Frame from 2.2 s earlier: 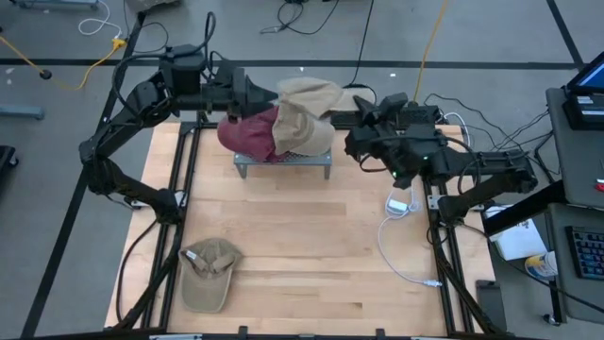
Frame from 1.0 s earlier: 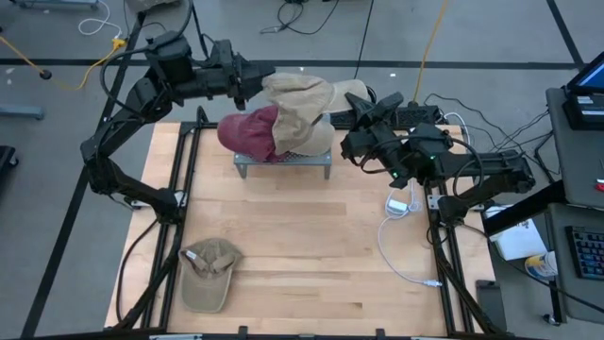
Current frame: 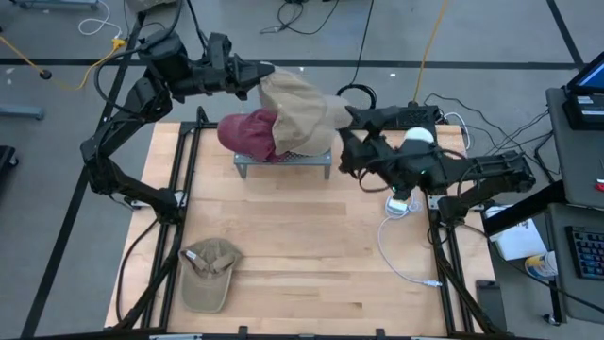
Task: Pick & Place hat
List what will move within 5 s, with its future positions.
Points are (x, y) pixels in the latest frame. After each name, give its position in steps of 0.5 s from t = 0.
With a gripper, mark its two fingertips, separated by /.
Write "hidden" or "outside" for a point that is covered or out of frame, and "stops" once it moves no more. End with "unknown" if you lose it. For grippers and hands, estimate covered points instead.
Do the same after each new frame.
beige baseball cap: (301, 102) (290, 105) (278, 109) (266, 128) (287, 126) (300, 120) (304, 119) (303, 121) (303, 124) stops
robot's left gripper: (274, 69)/(274, 68) (268, 83)/(268, 83) (262, 93)/(262, 93) (266, 99)/(266, 100) (284, 99)/(284, 99) (304, 95)/(303, 96) (306, 87)/(306, 88) (312, 105)/(312, 106) (304, 99)/(304, 99) (292, 107)/(292, 108) (292, 115)/(292, 116)
robot's right gripper: (337, 118)/(346, 105) (326, 172)/(338, 152) (320, 187)/(330, 167) (320, 187)/(330, 167) (320, 186)/(329, 165) (316, 183)/(325, 160) (315, 180)/(323, 157) stops

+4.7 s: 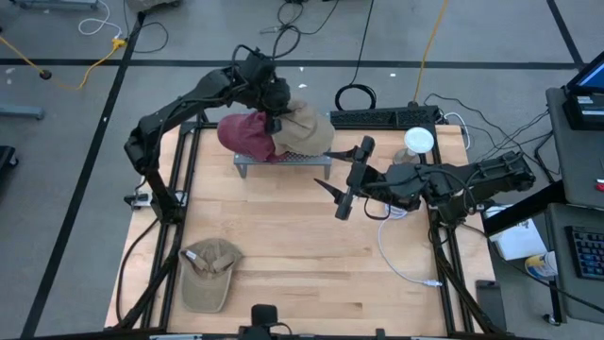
robot's left gripper: (290, 110)/(290, 111) (296, 119)/(296, 120) (293, 117)/(294, 120) (285, 108)/(289, 118) (276, 100)/(282, 111) (252, 107)/(259, 117) (223, 144)/(233, 149) (226, 171)/(237, 174) (216, 213)/(228, 216) (208, 251)/(222, 255) (213, 277)/(228, 280)
robot's right gripper: (314, 177)/(324, 153) (314, 177)/(323, 154) (315, 178)/(324, 154) (315, 178)/(324, 154) (315, 177)/(324, 154) (315, 175)/(324, 152) (314, 168)/(324, 146) (312, 176)/(320, 153) (311, 177)/(320, 155) (311, 177)/(320, 156) (310, 189)/(315, 168)

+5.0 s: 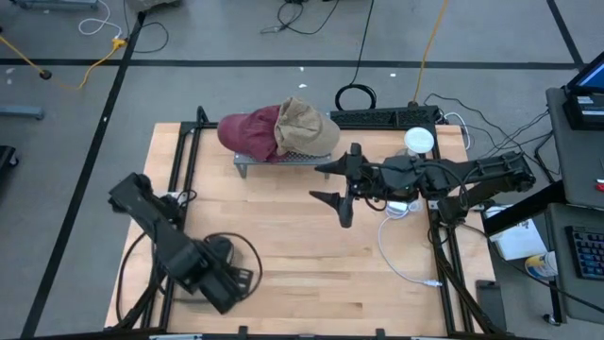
khaki baseball cap: (208, 273) (208, 273) (208, 273) (211, 269) (221, 261) (245, 231) (253, 189) (240, 158) (240, 131) (279, 80) (298, 55)
robot's left gripper: (213, 277)/(228, 280) (215, 296)/(229, 298) (216, 289)/(230, 289) (219, 282)/(226, 283) (231, 278)/(231, 278) (252, 245)/(252, 245) (257, 208)/(257, 208) (241, 180)/(241, 180) (243, 155)/(243, 155) (280, 113)/(280, 113) (286, 85)/(286, 85)
robot's right gripper: (310, 189)/(315, 168) (309, 209)/(311, 187) (312, 222)/(312, 200) (314, 232)/(311, 208) (316, 241)/(313, 222) (318, 248)/(316, 233) (325, 264)/(323, 253) (315, 239)/(317, 229) (304, 201)/(307, 195) (301, 164)/(302, 162) (317, 112)/(310, 114)

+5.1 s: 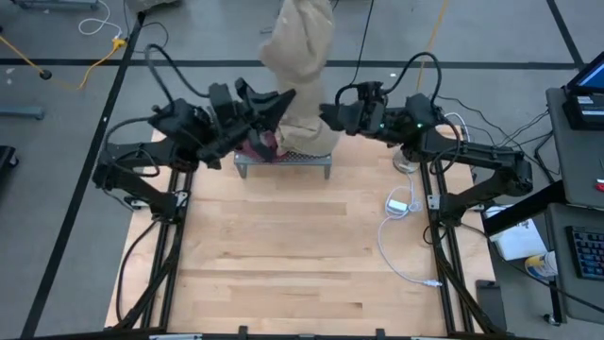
khaki baseball cap: (300, 52) (307, 57) (300, 75) (333, 94) (363, 114) (375, 125) (349, 136) (342, 139) (335, 141) (315, 137) (298, 125)
robot's left gripper: (291, 88)/(291, 88) (305, 95)/(305, 95) (310, 101)/(313, 107) (302, 120)/(306, 130) (297, 138)/(302, 144) (299, 130)/(303, 136) (307, 125)/(310, 131) (309, 130)/(310, 134) (308, 127)/(308, 128) (305, 111)/(305, 111) (295, 99)/(295, 99)
robot's right gripper: (321, 107)/(312, 108) (327, 104)/(319, 104) (328, 112)/(328, 112) (356, 122)/(356, 122) (390, 146)/(390, 146) (410, 157)/(410, 156) (382, 163)/(382, 162) (377, 164)/(377, 164) (382, 165)/(377, 158) (397, 141)/(401, 126) (394, 146)/(397, 132)

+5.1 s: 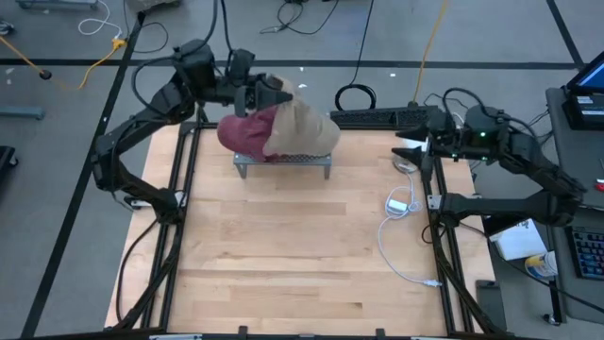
khaki baseball cap: (296, 122) (297, 120) (299, 119) (304, 116) (311, 119) (311, 124) stops
robot's left gripper: (293, 97)/(293, 97) (291, 97)/(290, 98) (295, 95)/(295, 96) (312, 92)/(312, 94) (326, 93)/(326, 94) (317, 102)/(317, 104) (302, 106)/(303, 107) (289, 109)/(290, 111) (291, 116)/(292, 118) (292, 118)/(293, 119) (287, 111)/(295, 120)
robot's right gripper: (391, 149)/(395, 135) (388, 134)/(396, 122) (389, 141)/(398, 129) (381, 154)/(389, 144) (380, 157)/(388, 147) stops

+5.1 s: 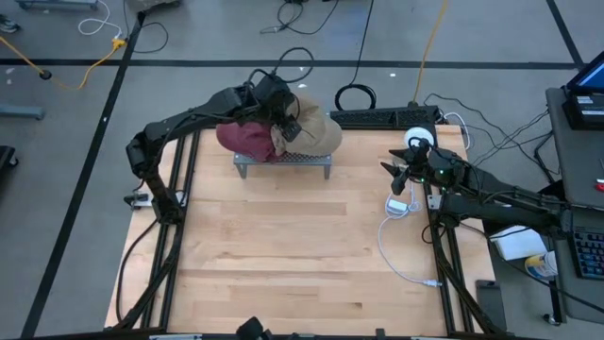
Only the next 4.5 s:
robot's left gripper: (287, 110)/(296, 120) (270, 109)/(281, 121) (252, 106)/(263, 117) (233, 126)/(242, 137) (220, 139)/(228, 149) (219, 145)/(226, 154) (226, 151)/(232, 159) (228, 156)/(235, 163) stops
robot's right gripper: (381, 162)/(389, 151) (381, 161)/(389, 150) (381, 159)/(388, 149) (381, 159)/(389, 149) (385, 166)/(392, 155) (383, 175)/(390, 166) (380, 182)/(386, 173) stops

